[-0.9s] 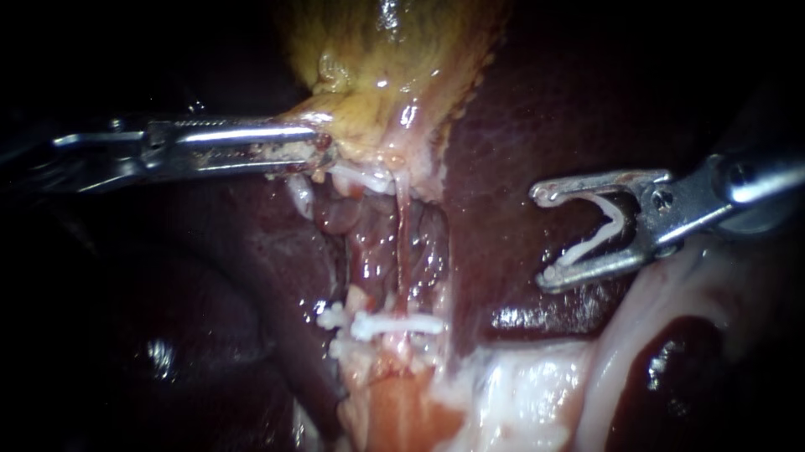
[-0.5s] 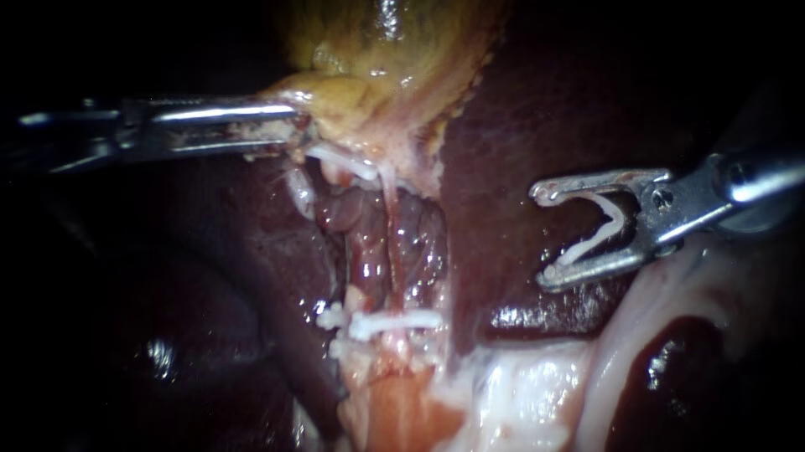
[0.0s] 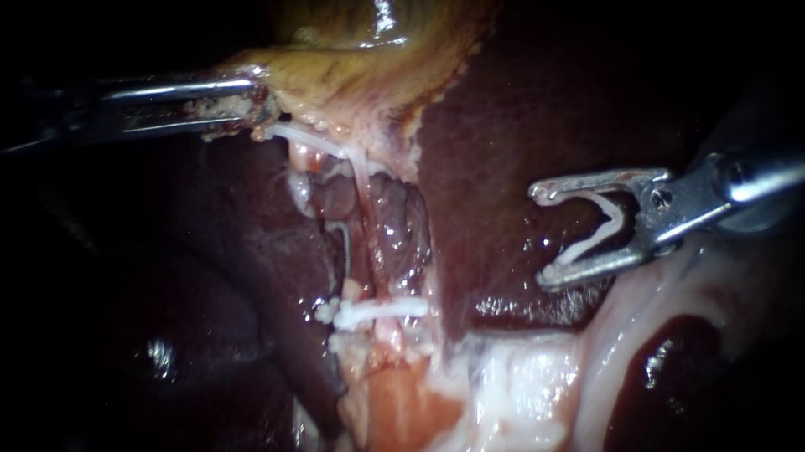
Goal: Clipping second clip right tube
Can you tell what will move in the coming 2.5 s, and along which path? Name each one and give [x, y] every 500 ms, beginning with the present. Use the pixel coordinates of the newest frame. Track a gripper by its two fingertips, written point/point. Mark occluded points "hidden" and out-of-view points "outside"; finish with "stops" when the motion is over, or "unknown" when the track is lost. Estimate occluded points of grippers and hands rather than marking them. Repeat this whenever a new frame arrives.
white surgical clip: [587, 230] [496, 240] [395, 288] [388, 297] [381, 307] [376, 315]
right gripper: [532, 192]/[540, 281] [448, 205]/[443, 290] [358, 261]/[340, 335] [348, 280]/[335, 335] [338, 299]/[331, 335] [330, 314]/[327, 335]

